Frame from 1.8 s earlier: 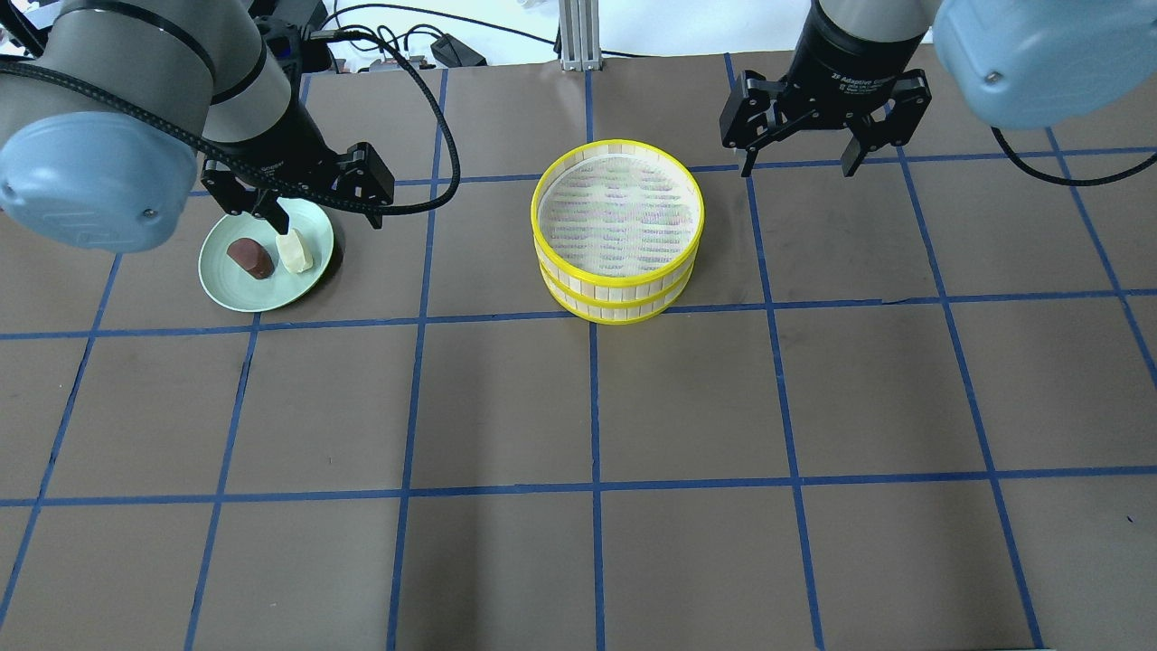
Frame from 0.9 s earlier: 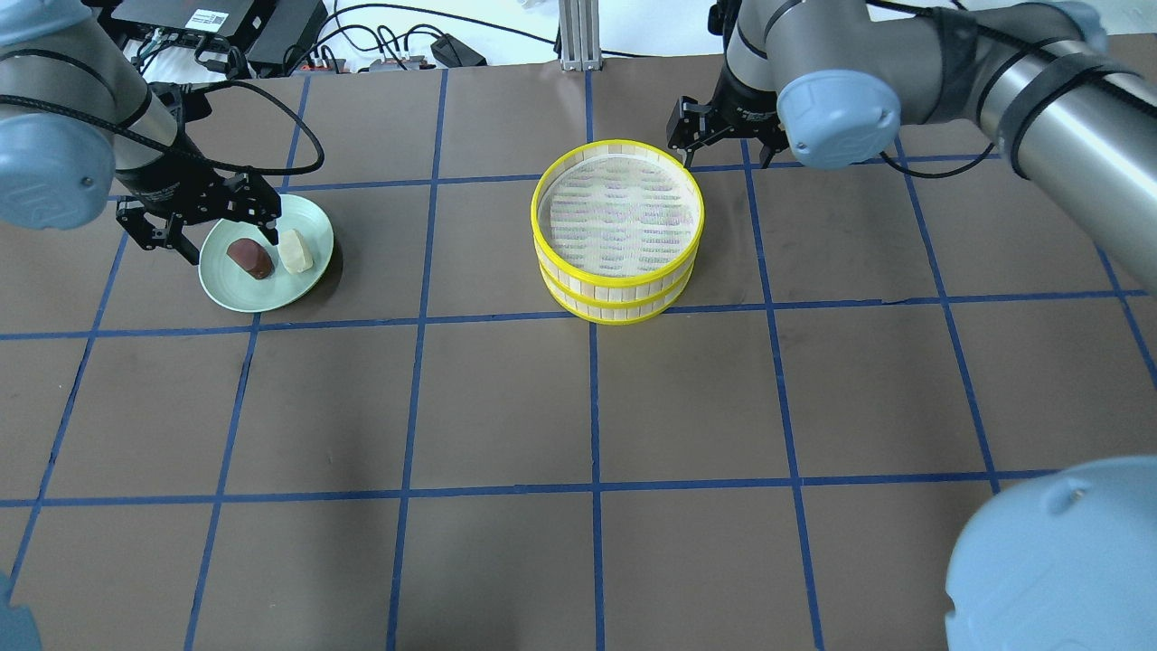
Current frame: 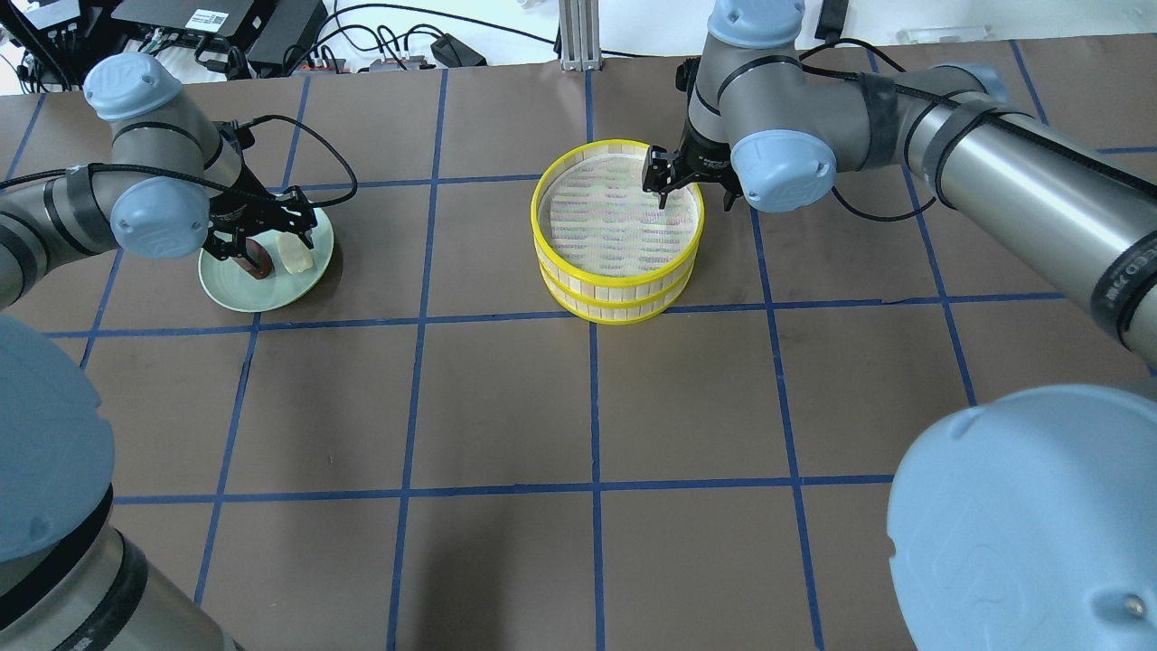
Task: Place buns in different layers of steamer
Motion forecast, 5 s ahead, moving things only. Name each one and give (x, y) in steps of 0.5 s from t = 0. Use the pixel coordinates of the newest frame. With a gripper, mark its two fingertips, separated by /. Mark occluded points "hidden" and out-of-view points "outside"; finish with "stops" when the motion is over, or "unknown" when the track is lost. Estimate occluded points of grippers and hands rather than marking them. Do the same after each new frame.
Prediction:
yellow-rimmed steamer layer: (618, 221) (616, 212) (621, 194) (671, 178) (743, 174) (805, 179) stops
white bun: (295, 251) (295, 251) (297, 251) (294, 244) (320, 213) (380, 171) (519, 186) (597, 212) (601, 219) (601, 217) (618, 221)
robot's left gripper: (253, 262)/(302, 244) (262, 264)/(309, 247) (276, 262)/(314, 248) (289, 248)/(295, 245) (297, 203)/(303, 200) (404, 165)/(410, 163) (538, 184)/(543, 183) (604, 213)/(609, 212) (594, 219)/(632, 210) (583, 213)/(640, 199) (558, 196)/(617, 189)
robot's right gripper: (660, 204)/(722, 207) (673, 210)/(706, 212) (689, 206)/(696, 206) (741, 173)/(747, 174) (868, 163)/(875, 162) (884, 164)/(891, 163) stops

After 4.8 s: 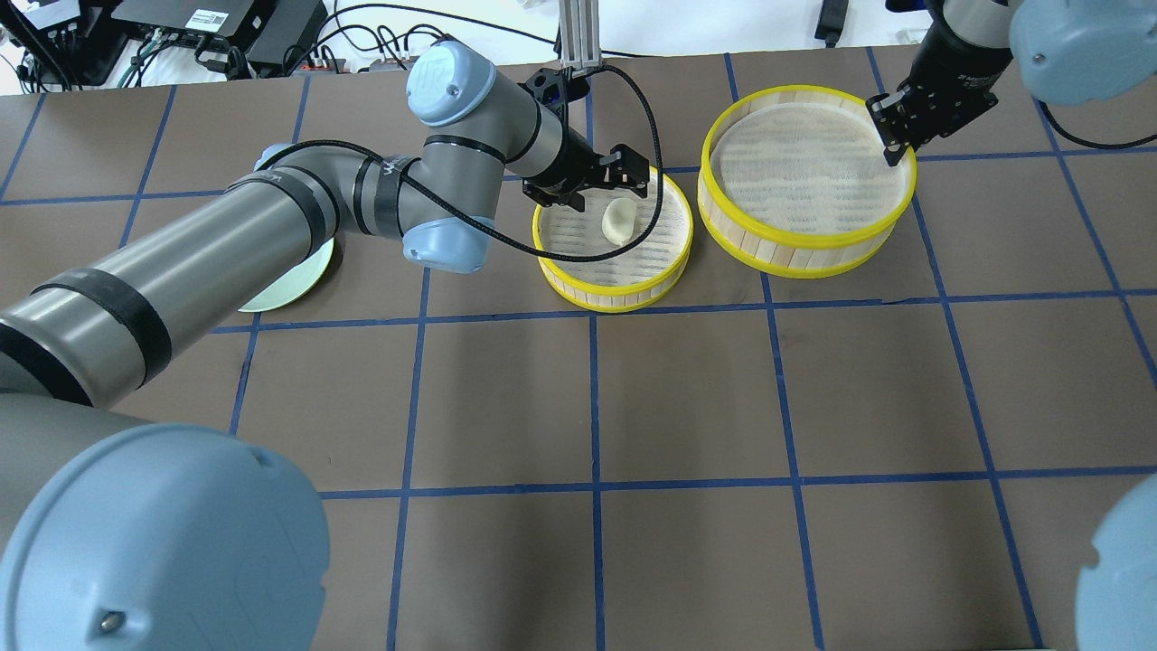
yellow-rimmed steamer layer: (806, 181) (805, 179) (778, 172) (718, 167) (636, 168) (615, 184) (613, 195) (614, 206) stops
brown bun: hidden (240, 253) (240, 253) (240, 253) (240, 253) (240, 253) (243, 253) (250, 252) (258, 220) (268, 186) (282, 173)
robot's left gripper: (581, 206)/(639, 193) (476, 178)/(538, 181) (313, 171)/(379, 162) (183, 207)/(248, 184) (203, 251)/(253, 228) (203, 263)/(252, 242) (212, 259)/(257, 237) (235, 261)/(262, 247) (241, 237)/(252, 231) (262, 184)/(271, 180) (275, 172)/(282, 169)
robot's right gripper: (886, 165)/(893, 164) (884, 165)/(891, 164) (865, 159)/(872, 159) (791, 157)/(798, 157) (719, 166)/(725, 166) (693, 187)/(699, 188) (690, 199)/(696, 200) (690, 209)/(697, 210) stops

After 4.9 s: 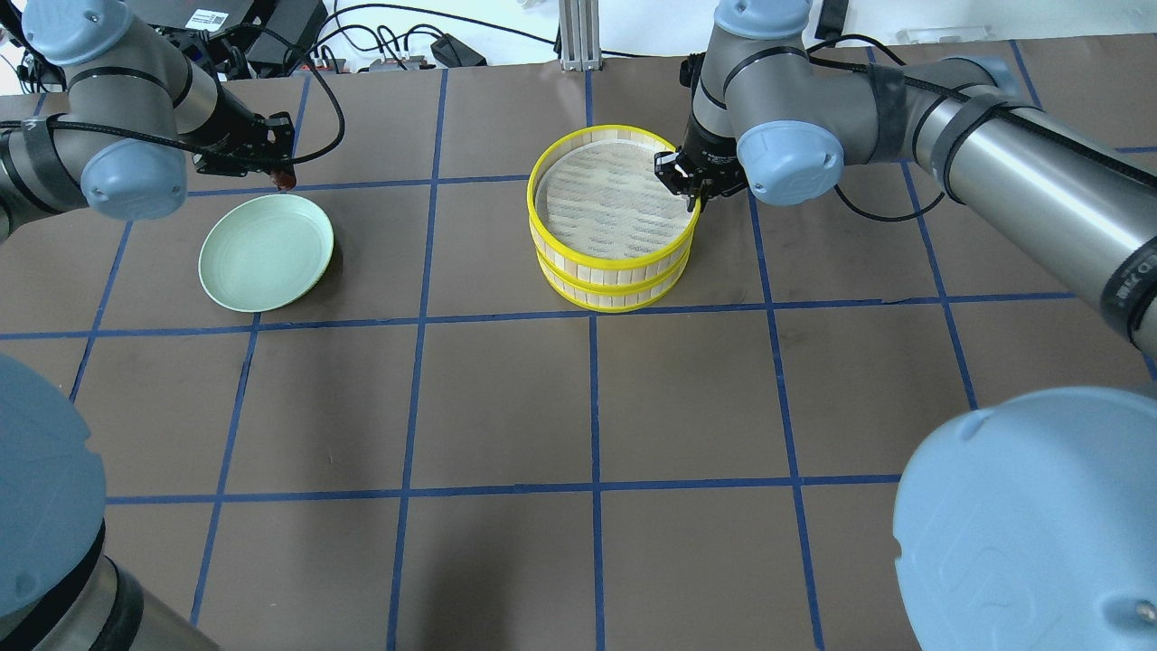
brown bun: (282, 174) (284, 172) (284, 172) (284, 172) (285, 172) (332, 139) (431, 121) (525, 145) (617, 175) (572, 208) (569, 208)
robot's left gripper: (275, 172)/(282, 169) (275, 169)/(283, 166) (276, 170)/(283, 167) (276, 172)/(283, 169) (277, 172)/(284, 169) (333, 131)/(341, 128) (492, 126)/(501, 124) (596, 168)/(604, 167) (596, 182)/(633, 175) (576, 184)/(640, 171) (515, 197)/(582, 185)
robot's right gripper: (688, 209)/(694, 209) (688, 207)/(694, 207) (688, 206)/(694, 207) (688, 207)/(695, 208) (675, 203)/(709, 206) (704, 166)/(757, 169) (794, 149)/(860, 150) (817, 160)/(889, 159) stops

